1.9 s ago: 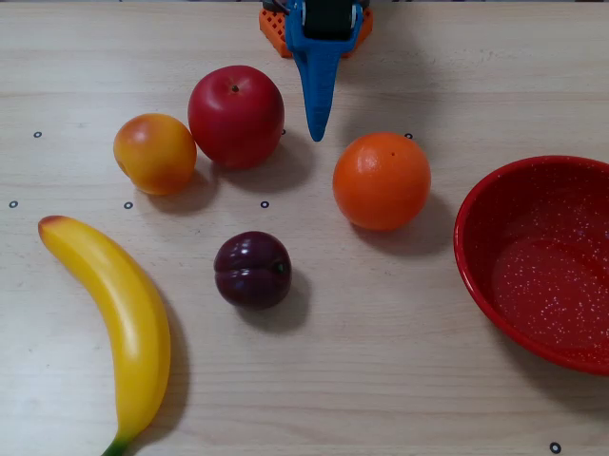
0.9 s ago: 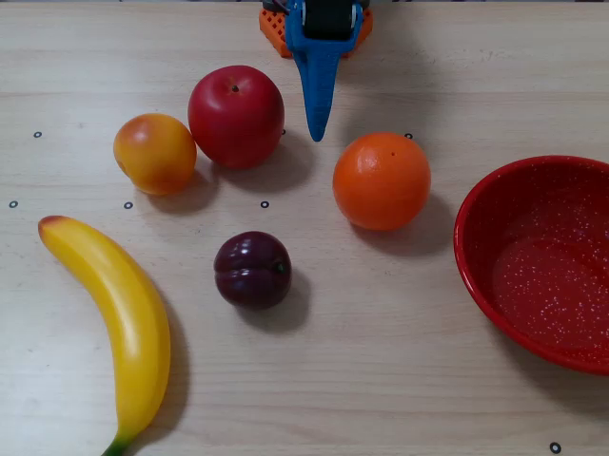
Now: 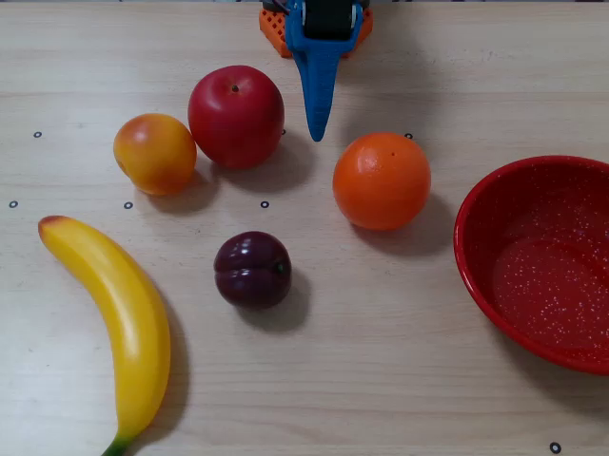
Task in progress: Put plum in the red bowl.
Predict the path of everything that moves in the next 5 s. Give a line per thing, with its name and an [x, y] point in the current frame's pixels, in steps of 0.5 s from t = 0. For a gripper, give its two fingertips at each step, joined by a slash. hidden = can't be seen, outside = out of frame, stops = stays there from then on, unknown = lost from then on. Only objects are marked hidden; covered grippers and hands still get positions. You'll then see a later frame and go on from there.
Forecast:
blue robot gripper: [317, 141]/[315, 133] [317, 141]/[315, 133] [317, 141]/[315, 133] [315, 127]/[313, 120] [307, 102]/[306, 97] [284, 82]/[284, 77] [257, 109]/[257, 95] [261, 172]/[250, 136] [284, 237]/[250, 173] [290, 274]/[244, 191] [285, 286]/[241, 203]

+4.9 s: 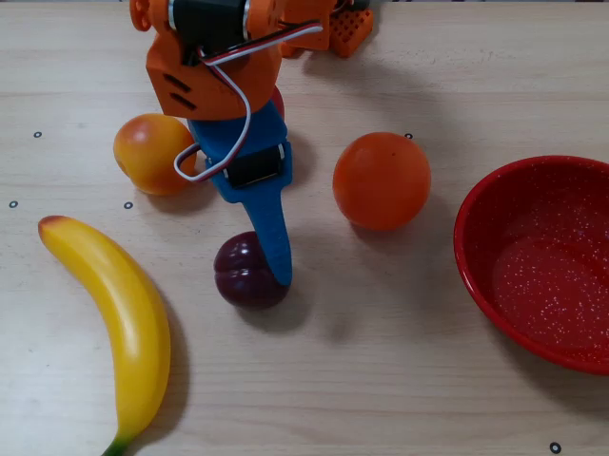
dark purple plum: [252, 270] [252, 270] [252, 270] [252, 270] [252, 270] [252, 270] [252, 270] [252, 270] [252, 270] [251, 266] [253, 253]
blue robot gripper: [285, 284]/[242, 201] [281, 295]/[239, 211] [277, 309]/[236, 221] [272, 326]/[234, 229] [272, 329]/[234, 231] [273, 329]/[234, 231] [275, 329]/[235, 231] [275, 326]/[235, 231] [270, 319]/[235, 231] [265, 311]/[234, 232] [269, 300]/[238, 227]

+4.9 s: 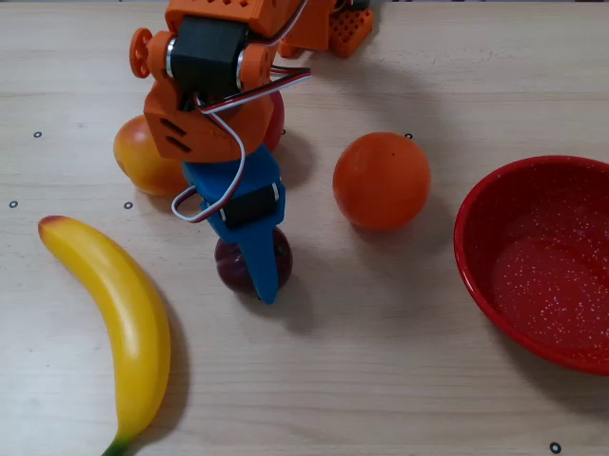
dark purple plum: [253, 256] [255, 239] [288, 217] [431, 168] [575, 120] [590, 182] [570, 219] [567, 229] [581, 234] [569, 246] [562, 232]
blue robot gripper: [269, 303]/[238, 230] [270, 286]/[240, 216] [316, 259]/[259, 201] [449, 202]/[390, 168] [582, 144]/[522, 135] [607, 198]/[540, 192] [607, 231]/[522, 222] [607, 237]/[516, 230] [607, 225]/[516, 220] [593, 198]/[524, 194] [515, 169]/[495, 169]

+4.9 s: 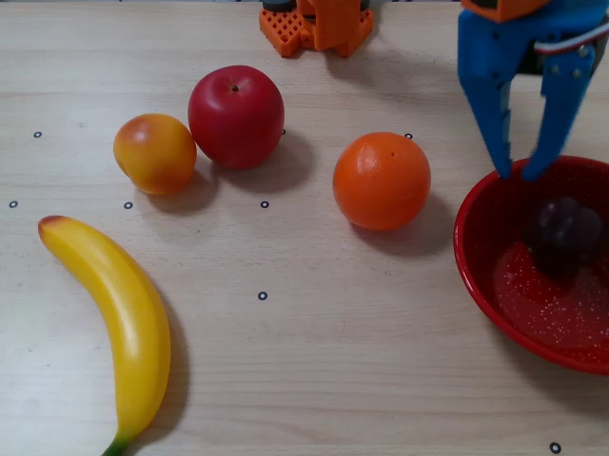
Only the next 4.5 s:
dark purple plum: [564, 233] [552, 231] stops
blue robot gripper: [527, 178]/[505, 177] [466, 135]/[454, 137] [394, 60]/[386, 61] [336, 25]/[332, 24] [316, 42]/[314, 39] [307, 67]/[305, 64] [307, 102]/[305, 97] [309, 140]/[308, 133] stops

